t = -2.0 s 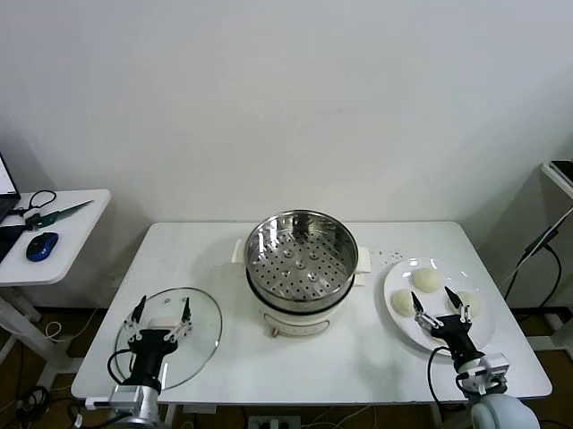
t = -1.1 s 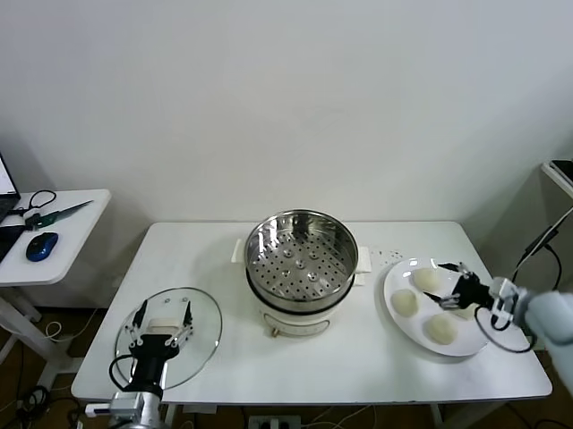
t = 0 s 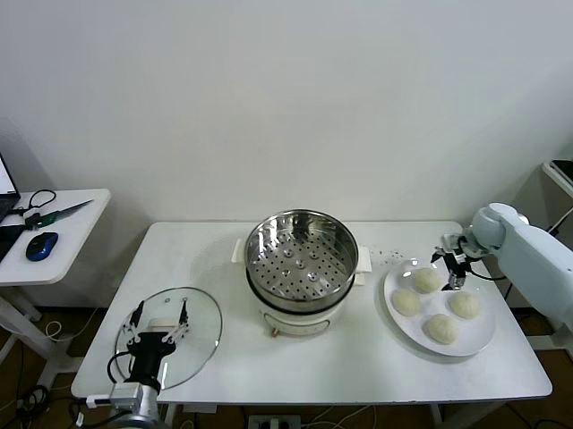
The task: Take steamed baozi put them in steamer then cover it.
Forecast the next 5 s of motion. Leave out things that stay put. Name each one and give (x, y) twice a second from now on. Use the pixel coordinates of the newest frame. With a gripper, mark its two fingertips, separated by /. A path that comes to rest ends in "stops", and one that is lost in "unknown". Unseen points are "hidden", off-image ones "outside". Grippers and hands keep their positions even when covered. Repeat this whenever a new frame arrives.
white baozi: (426, 280) (426, 280) (426, 278) (422, 268) (404, 224) (342, 197) (302, 222) (301, 239) stops
robot's left gripper: (143, 300)/(184, 300) (141, 303)/(182, 303) (141, 305)/(181, 305) (140, 307)/(181, 307) (139, 308)/(181, 308) (136, 311)/(178, 311) stops
robot's right gripper: (433, 266)/(442, 294) (427, 269)/(437, 296) (427, 271)/(435, 294) (424, 260)/(433, 283) (386, 205)/(404, 225) (319, 197)/(346, 207) (289, 228)/(316, 229) (290, 241)/(317, 242) (290, 241)/(320, 243) (305, 218)/(336, 229) (364, 208)/(380, 237)

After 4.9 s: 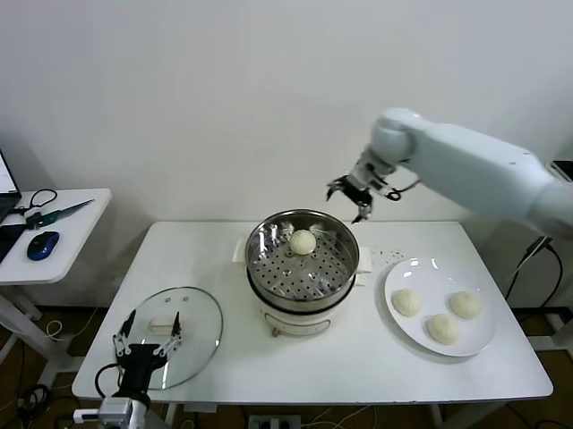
white baozi: (406, 302) (406, 302) (406, 302) (406, 302) (406, 300) (407, 274) (373, 207) (305, 208) (288, 242) (278, 263) (279, 266)
robot's left gripper: (135, 310)/(177, 311) (133, 313)/(176, 314) (131, 317)/(174, 318) (131, 321)/(173, 322) (130, 321)/(172, 322) (134, 320)/(176, 320) (136, 319)/(179, 320) (133, 318)/(176, 319) (129, 320)/(172, 321) stops
robot's right gripper: (348, 203)/(368, 231) (406, 245)/(416, 275) (411, 284)/(419, 313) (407, 290)/(415, 319) (406, 291)/(412, 316) (407, 258)/(411, 283) (366, 195)/(369, 220) (302, 205)/(306, 230) (278, 243)/(284, 268) (279, 253)/(285, 281) (294, 239)/(302, 268)

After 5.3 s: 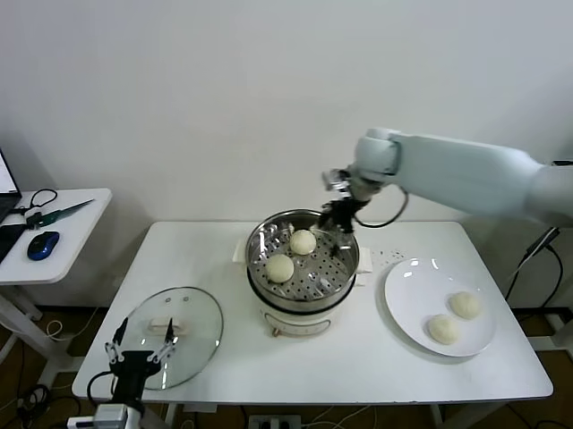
white baozi: (441, 328) (441, 328) (441, 328) (441, 328) (441, 328) (438, 306) (398, 290) (350, 277) (311, 270) (309, 285) (309, 285)
robot's right gripper: (331, 228)/(341, 258) (407, 256)/(417, 287) (442, 301)/(454, 333) (441, 313)/(453, 345) (440, 317)/(451, 344) (434, 299)/(447, 324) (388, 231)/(412, 248) (318, 232)/(346, 239) (299, 276)/(328, 276) (295, 289)/(330, 288) (304, 261)/(339, 265)

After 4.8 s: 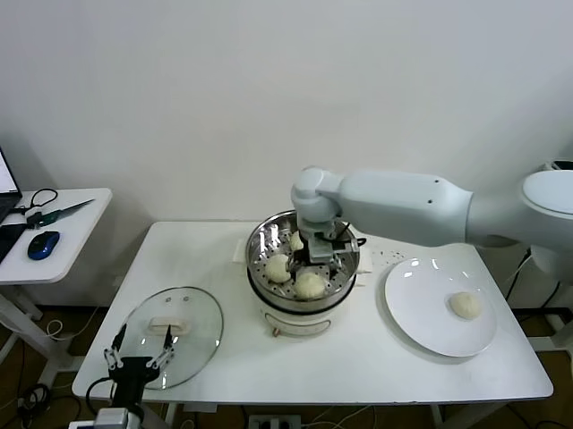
white baozi: (465, 305) (465, 305) (465, 305) (465, 305) (465, 305) (465, 305) (438, 273) (412, 242) (379, 212) (333, 227) (324, 251)
robot's left gripper: (126, 324)/(169, 324) (125, 321)/(169, 321) (129, 320)/(172, 321) (131, 324)/(175, 326) (132, 328)/(175, 330) (134, 328)/(177, 330) (137, 327)/(180, 330) (143, 327)/(185, 330) (149, 325)/(191, 328) (144, 328)/(187, 331) (141, 328)/(183, 331)
robot's right gripper: (297, 279)/(333, 279) (329, 229)/(360, 247) (408, 240)/(424, 270) (452, 277)/(466, 308) (466, 289)/(477, 319) (463, 294)/(474, 323) (462, 293)/(472, 319) (440, 254)/(447, 280) (376, 205)/(381, 231) (328, 218)/(335, 243) (324, 242)/(331, 267)

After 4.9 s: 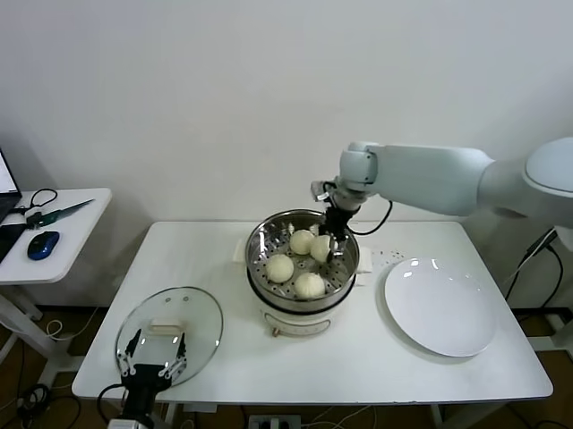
robot's left gripper: (141, 328)/(183, 332) (143, 326)/(185, 329) (142, 324)/(184, 327) (137, 321)/(179, 324) (132, 315)/(176, 319) (129, 309)/(172, 320) (136, 307)/(159, 330) (156, 308)/(164, 332) (164, 303)/(168, 325) (166, 293)/(170, 314) (170, 298)/(173, 307)
robot's right gripper: (323, 239)/(330, 264) (326, 247)/(333, 273) (323, 241)/(330, 270) (322, 218)/(325, 249) (343, 188)/(330, 217) (382, 189)/(357, 210) (411, 224)/(383, 236) (438, 259)/(408, 267) (444, 272)/(414, 279) (445, 277)/(414, 284) (442, 280)/(412, 287)

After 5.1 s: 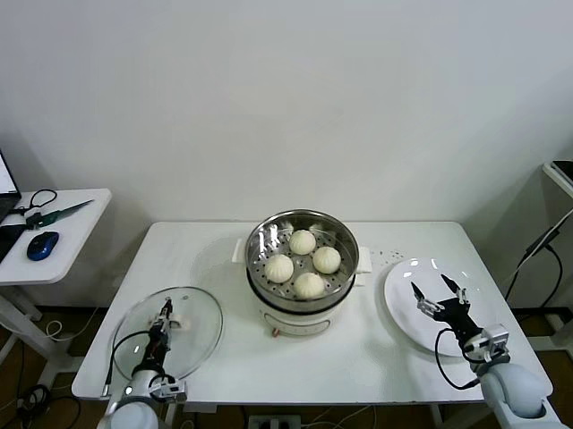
glass lid with white handle: (167, 336) (159, 329) (128, 309) (174, 282) (221, 256) (265, 248) (299, 247) (300, 250) (301, 254) stops
robot's left gripper: (171, 299)/(173, 306) (165, 295)/(166, 297) (133, 271)/(134, 273) (152, 236)/(153, 239) (219, 214)/(219, 216) (275, 206)/(275, 208) (301, 209)/(302, 212) (302, 216)/(302, 219) stops

